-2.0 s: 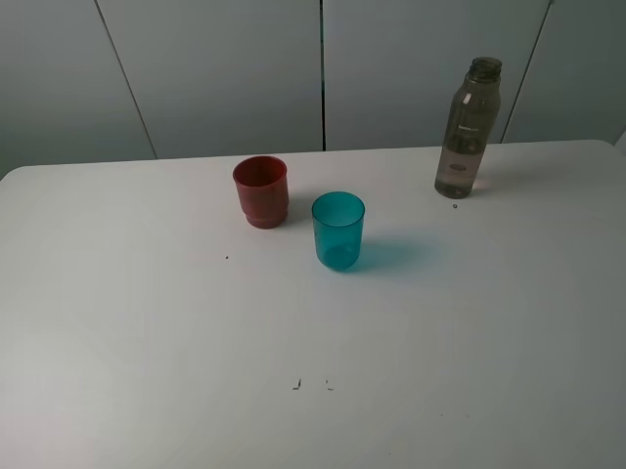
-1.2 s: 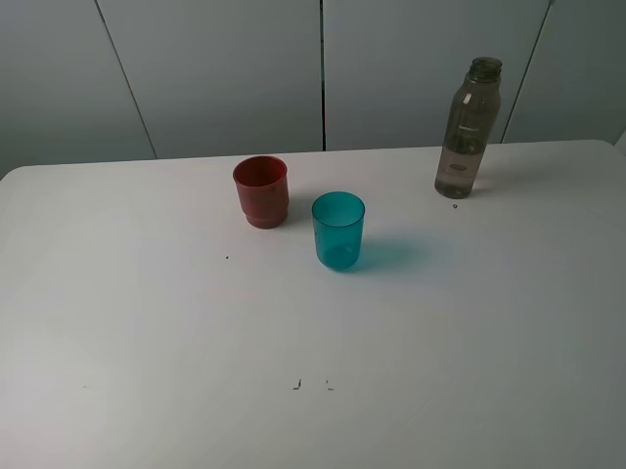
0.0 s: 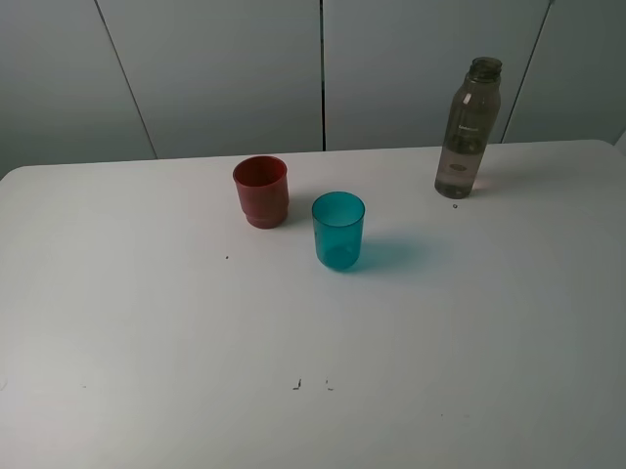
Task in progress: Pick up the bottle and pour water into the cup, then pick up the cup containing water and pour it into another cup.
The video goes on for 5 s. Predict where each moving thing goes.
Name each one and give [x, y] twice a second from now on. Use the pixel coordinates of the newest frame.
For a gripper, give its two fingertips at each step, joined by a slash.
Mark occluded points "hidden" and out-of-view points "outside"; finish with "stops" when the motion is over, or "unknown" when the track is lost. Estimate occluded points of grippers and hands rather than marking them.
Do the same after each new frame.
black robot gripper: outside outside outside [459, 188]/[464, 180] [444, 194]/[449, 184] [433, 191]/[440, 178] [437, 170]/[446, 153] [425, 169]/[442, 149] [418, 166]/[450, 145] stops

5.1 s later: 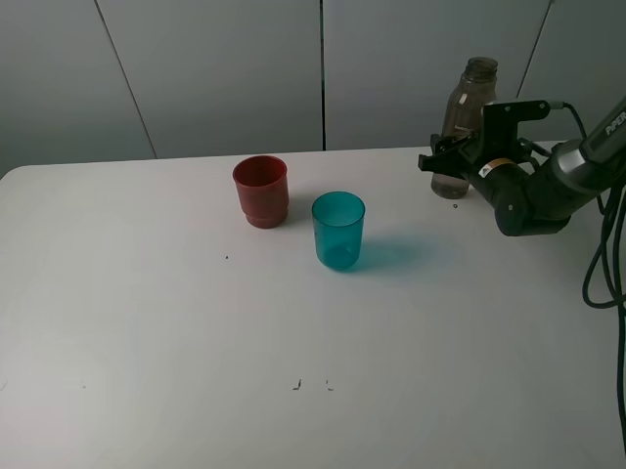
smoky transparent bottle: [465, 130] [455, 124] [432, 117] [417, 120] [406, 130] [401, 139] [402, 143] [403, 145] stops
black robot gripper: [420, 161]/[454, 145] [413, 161]/[447, 141] [401, 146]/[439, 126] [395, 148]/[428, 119] [394, 159]/[414, 117] [396, 167]/[403, 115] [404, 170]/[399, 115] [409, 171]/[396, 117] [411, 171]/[394, 119] stops

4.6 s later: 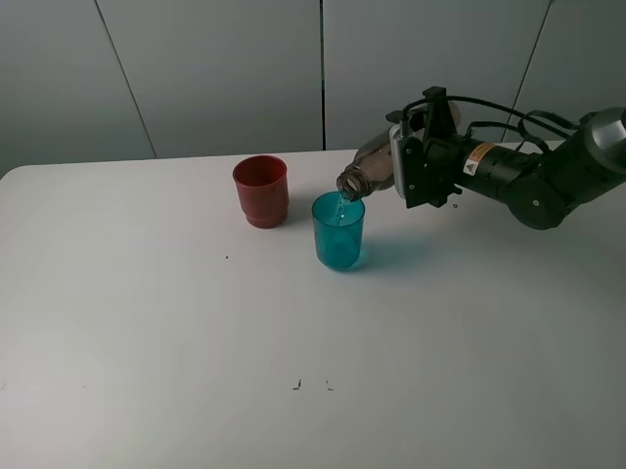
black robot gripper: [414, 171]/[390, 120] [414, 171]/[390, 121] [415, 171]/[389, 121] [415, 170]/[389, 120] [415, 169]/[388, 119] [415, 168]/[388, 118] [415, 166]/[387, 117] [415, 166]/[385, 117] [415, 166]/[384, 117] [411, 168]/[383, 116] [395, 169]/[390, 116]

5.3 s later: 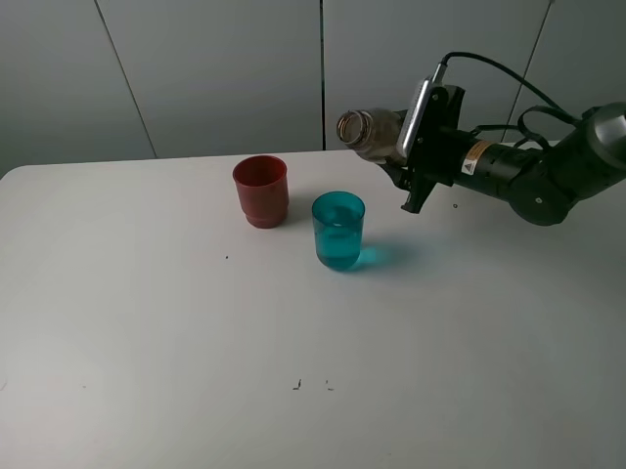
smoky transparent bottle: [393, 140] [436, 114] [491, 107] [493, 118] [491, 123] stops
black robot gripper: [381, 166]/[400, 116] [400, 145]/[439, 123] [445, 141]/[479, 122] [448, 148]/[482, 130] [447, 152]/[481, 135] [447, 157]/[479, 139] [452, 178]/[476, 162] [458, 199]/[474, 185] [453, 252]/[478, 231] [423, 258]/[476, 221] [387, 241]/[437, 194]

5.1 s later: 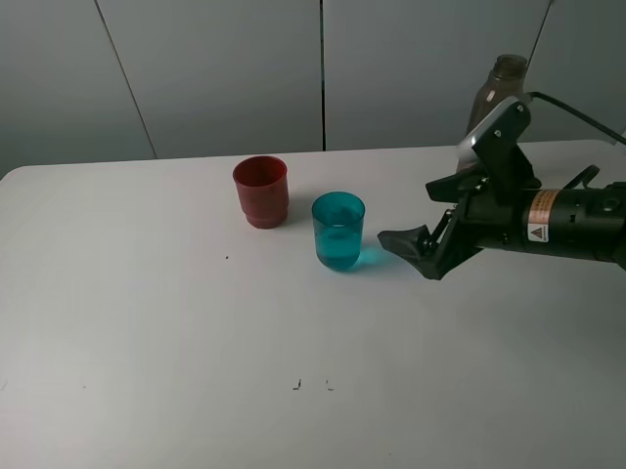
black robot gripper: [379, 236]/[426, 188] [362, 257]/[402, 209] [355, 270]/[387, 218] [348, 267]/[376, 213] [339, 260]/[364, 206] [332, 259]/[356, 205] [327, 254]/[349, 201] [319, 253]/[342, 200] [311, 257]/[336, 204] [308, 253]/[334, 202] [309, 246]/[333, 202]

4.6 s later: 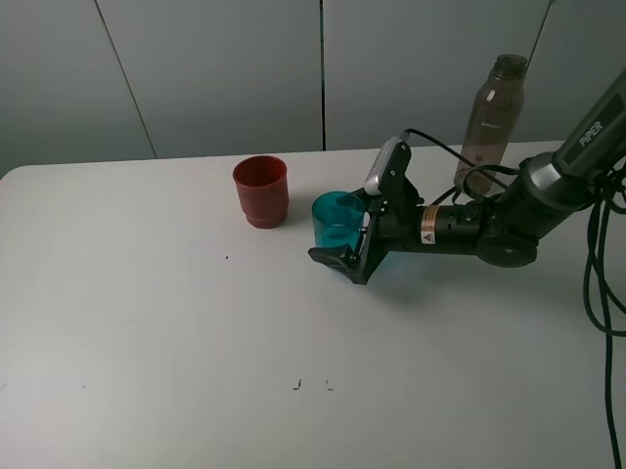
teal translucent cup: [338, 230] [339, 228] [340, 225] [341, 221] [342, 217] [350, 178] [346, 133] [303, 87] [283, 83] [282, 84] [283, 92]
black robot gripper: [308, 252]/[334, 201] [309, 245]/[333, 202] [310, 238]/[332, 203] [311, 234]/[333, 199] [312, 229]/[334, 194] [317, 190]/[342, 159] [311, 142]/[338, 117] [267, 89]/[295, 76] [249, 85]/[276, 70] [251, 92]/[274, 70] [254, 103]/[275, 77]

